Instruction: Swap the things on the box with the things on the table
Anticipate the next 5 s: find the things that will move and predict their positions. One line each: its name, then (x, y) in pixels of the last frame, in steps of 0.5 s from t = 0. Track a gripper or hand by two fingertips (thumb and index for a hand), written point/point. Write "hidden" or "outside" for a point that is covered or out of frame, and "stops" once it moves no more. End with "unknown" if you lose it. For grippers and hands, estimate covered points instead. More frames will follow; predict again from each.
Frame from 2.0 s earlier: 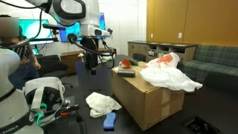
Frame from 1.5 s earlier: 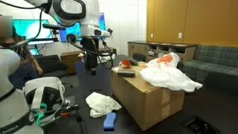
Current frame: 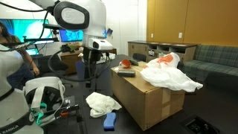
gripper: (89, 87)/(92, 79) (115, 122)/(119, 106) outside/(146, 127) outside outside outside outside outside outside outside outside

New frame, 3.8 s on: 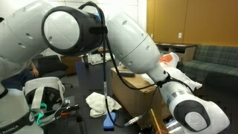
brown plush toy: hidden hidden hidden hidden hidden hidden (187, 121) (180, 88) (171, 57) (164, 51) (159, 52)
human hand on the left: outside outside outside outside outside outside outside outside (27, 21)/(28, 19) (29, 22)/(31, 20) (32, 23)/(34, 21)
human hand on the right: (38, 74)/(37, 77) (39, 73)/(37, 76) (39, 73)/(37, 76) (40, 73)/(38, 76) (40, 74)/(39, 77) (41, 74)/(39, 77) (42, 73)/(40, 76) (43, 73)/(41, 76) (43, 72)/(42, 75) stops
gripper: outside outside outside outside outside outside (175, 132)/(174, 130) (168, 90)/(168, 89) (162, 60)/(162, 59) (156, 45)/(155, 45) (157, 50)/(156, 50)

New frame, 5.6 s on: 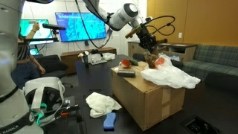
brown plush toy: (153, 54) (148, 49) (144, 46) (142, 56) (143, 64) (143, 67) stops
white plastic bag with red print: (168, 74) (169, 74) (169, 74) (169, 74) (169, 74) (170, 75) (170, 75) (171, 76) (172, 77) (176, 80) (177, 83)
human hand on the left: (35, 24)/(38, 23) (37, 26)/(40, 24) (39, 28)/(43, 27) (40, 32)/(44, 31) (38, 30)/(43, 29) (36, 30)/(40, 28) (34, 32)/(38, 30) (33, 35)/(36, 33) (33, 39)/(36, 37) (33, 44)/(36, 43) (32, 45)/(35, 44)
gripper: (153, 52)/(152, 53) (151, 43)/(149, 44) (144, 42)/(143, 43) (142, 53)/(141, 53) (143, 54)/(138, 56) (146, 49)/(135, 53) (152, 50)/(140, 55) (158, 55)/(147, 58) (167, 62)/(155, 63) (171, 73)/(158, 71) (170, 81)/(160, 78)

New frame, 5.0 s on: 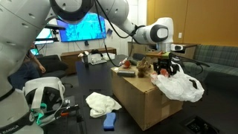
white plastic bag with red print: (177, 83) (178, 86) (178, 88) (162, 100) (147, 113) (134, 125) (129, 133) hidden hidden (134, 133) (136, 131)
human hand on the right: (45, 70)/(43, 73) (45, 71)/(43, 74) (45, 71)/(43, 74) (44, 72)/(42, 75) (43, 72)/(41, 75) (42, 72)/(40, 76) (42, 73)/(40, 76) (43, 72)/(41, 76) (37, 73)/(35, 76) (31, 74)/(29, 77) (29, 72)/(27, 75)
gripper: (170, 81)/(160, 78) (168, 80)/(165, 80) (170, 81)/(169, 81) (168, 92)/(167, 92) (151, 111)/(151, 111) (137, 125)/(137, 124) outside/(133, 133) outside/(133, 127) (127, 128)/(125, 115) (119, 133)/(116, 120) outside/(108, 126)

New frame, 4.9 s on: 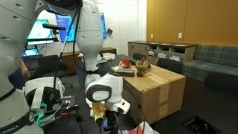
white plastic bag with red print: (136, 131) (134, 130) (132, 129) (132, 129) (132, 129) (132, 129) (132, 129) stops
blue sponge: (110, 121) (110, 121) (110, 121) (110, 121) (110, 121) (110, 121) (109, 122) (111, 122) (115, 121) (119, 120) (119, 119)
gripper: outside/(109, 126) (111, 131)/(106, 121) (116, 121)/(109, 114) (122, 119)/(112, 112) (122, 120)/(111, 114) (118, 122)/(107, 117) (115, 125)/(104, 120) (117, 128)/(106, 123) (118, 127)/(108, 124) (117, 127)/(113, 126) (114, 125)/(112, 124)

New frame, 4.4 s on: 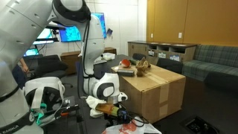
white plastic bag with red print: (132, 130) (130, 130) (129, 130) (127, 130) (121, 128) (116, 128) (115, 131) (123, 129) (126, 129) stops
blue sponge: (119, 120) (119, 119) (119, 118) (119, 116) (113, 113) (110, 114) (113, 118) stops
human hand on the right: (29, 70)/(27, 73) (30, 70)/(28, 73) (31, 70)/(29, 73) (32, 70)/(30, 73) (32, 70)/(30, 73) (32, 70)/(30, 73) (31, 70)/(29, 74) (32, 71)/(30, 75) (33, 72)/(31, 75) stops
gripper: (117, 127)/(112, 126) (114, 126)/(113, 125) (113, 121)/(108, 115) (111, 114)/(107, 104) (106, 109)/(106, 100) (103, 113)/(106, 104) (107, 118)/(111, 108) (116, 118)/(121, 107) (121, 119)/(126, 107) (117, 115)/(121, 105) (116, 114)/(121, 104)

